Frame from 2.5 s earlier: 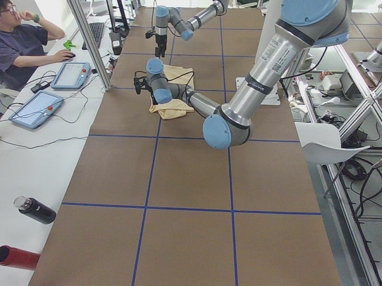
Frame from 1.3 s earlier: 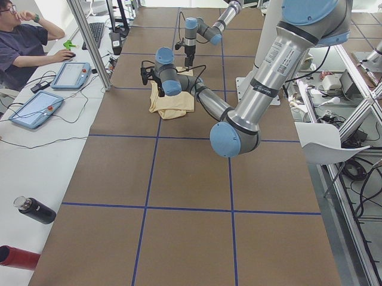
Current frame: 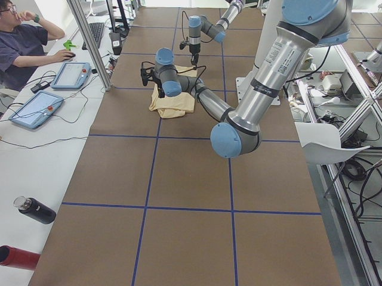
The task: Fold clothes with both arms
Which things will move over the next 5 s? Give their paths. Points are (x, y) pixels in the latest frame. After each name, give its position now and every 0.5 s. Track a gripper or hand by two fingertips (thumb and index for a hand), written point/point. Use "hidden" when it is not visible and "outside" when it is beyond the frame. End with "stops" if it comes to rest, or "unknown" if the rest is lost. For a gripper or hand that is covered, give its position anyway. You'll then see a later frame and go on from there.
pale yellow shirt: (174, 91) (187, 86) (205, 80) (215, 78) stops
robot's left gripper: (160, 97)/(157, 83) (161, 95)/(158, 81) (162, 96)/(159, 82) (162, 98)/(159, 84) (173, 93)/(170, 79) (206, 89)/(200, 77) (225, 98)/(218, 87) (227, 104)/(221, 96) (226, 105)/(221, 97) (225, 102)/(221, 97) (224, 102)/(221, 97)
robot's right gripper: (194, 70)/(195, 70) (217, 68)/(218, 68) (238, 67)/(238, 67) (243, 64)/(243, 63) (229, 63)/(231, 59) (205, 54)/(209, 51) (196, 51)/(200, 48) stops

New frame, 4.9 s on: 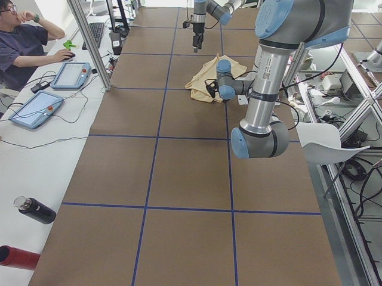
pale yellow shirt: (214, 79) (214, 79) (214, 79) (212, 79) (208, 80) (203, 82) (198, 84) (192, 87) (187, 89) (184, 90) (181, 90)
hand on the left: (18, 17)/(14, 12) (20, 17)/(16, 12) (23, 17)/(19, 11) (20, 14)/(16, 9) (23, 22)/(21, 21) (30, 38)/(31, 40) (38, 53)/(41, 60) (38, 56)/(42, 64) stops
hand on the right: (67, 51)/(75, 54) (39, 61)/(44, 64) (12, 70)/(15, 74) (8, 79)/(11, 83) (7, 82)/(11, 86) (8, 83)/(12, 86) (8, 83)/(12, 86) (8, 83)/(13, 86) (16, 75)/(20, 77) (26, 63)/(30, 64) (36, 51)/(40, 50)
robot's left gripper: (224, 102)/(221, 97) (224, 102)/(221, 97) (222, 101)/(220, 99) (215, 97)/(215, 97) (203, 95)/(203, 95) (184, 94)/(184, 94) (172, 92)/(172, 92) (159, 93)/(159, 93) (151, 99)/(151, 99) (151, 103)/(148, 96) (158, 107)/(154, 94)
robot's right gripper: (196, 53)/(199, 50) (196, 53)/(200, 50) (196, 53)/(200, 50) (196, 53)/(200, 50) (195, 53)/(199, 50) (195, 53)/(199, 49) (195, 53)/(199, 49) (194, 52)/(199, 49) (194, 52)/(198, 49) (195, 55)/(199, 52) (201, 69)/(203, 63)

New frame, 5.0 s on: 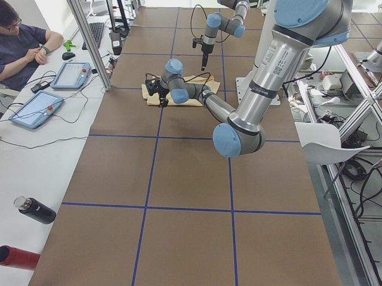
hand on the right: (37, 50)/(41, 49) (37, 49)/(41, 48) (37, 49)/(41, 48) (37, 48)/(41, 48) (37, 49)/(41, 48) (37, 49)/(41, 49) (36, 49)/(40, 49) (32, 46)/(37, 48) (29, 44)/(34, 47) (18, 37)/(22, 37) (5, 28)/(7, 24)
robot's right gripper: (202, 70)/(203, 64) (204, 80)/(203, 72) (205, 81)/(204, 73) (206, 81)/(204, 73) (204, 78)/(203, 69) (205, 73)/(204, 64) (202, 76)/(200, 67) (202, 80)/(200, 71) stops

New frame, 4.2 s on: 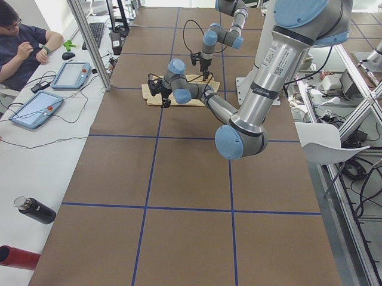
hand on the right: (27, 44)/(32, 47) (12, 32)/(14, 30) outside outside outside outside outside outside outside outside outside
robot's right gripper: (204, 81)/(201, 72) (205, 81)/(203, 72) (205, 80)/(202, 71) (204, 76)/(202, 67) (201, 73)/(198, 65) (188, 75)/(186, 67) (183, 82)/(181, 74) (183, 81)/(182, 73) (183, 79)/(181, 71) (181, 74)/(180, 66) (182, 68)/(180, 61)

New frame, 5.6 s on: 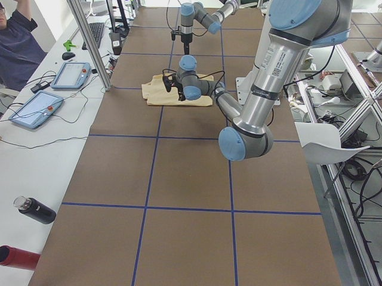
robot's left gripper: (185, 98)/(180, 85) (207, 99)/(201, 87) (213, 106)/(207, 94) (213, 107)/(207, 97) (212, 105)/(208, 97) (210, 100)/(210, 100) (209, 99)/(209, 99) (211, 95)/(211, 95) stops
robot's right gripper: (188, 60)/(187, 54) (191, 59)/(192, 53) (194, 60)/(194, 55) (194, 60)/(195, 55) (194, 61)/(195, 55) (194, 61)/(195, 55) (196, 62)/(196, 57) (202, 68)/(203, 62) (211, 77)/(215, 71) (211, 84)/(216, 78) (209, 85)/(216, 79)

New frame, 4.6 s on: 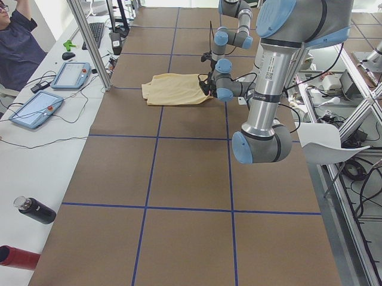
pale yellow shirt: (180, 90) (180, 90) (180, 90) (180, 90) (180, 90) (180, 90) (180, 90) (180, 89) (182, 88) (185, 88) (188, 87)
robot's left gripper: (211, 95)/(211, 95) (211, 95)/(211, 95) (211, 96)/(211, 95) (211, 96)/(211, 96) (211, 96)/(211, 96) (211, 96)/(211, 96) (211, 96)/(211, 96) (211, 95)/(211, 95) (218, 93)/(218, 93) (228, 86)/(228, 86) (218, 79)/(218, 79)
robot's right gripper: (210, 85)/(216, 79) (209, 85)/(216, 79) (207, 84)/(215, 79) (207, 84)/(214, 79) (207, 85)/(214, 80) (209, 85)/(213, 82) (210, 83)/(210, 82) (210, 82)/(210, 81) (219, 77)/(219, 77) (223, 76)/(224, 76) (210, 70)/(210, 70)

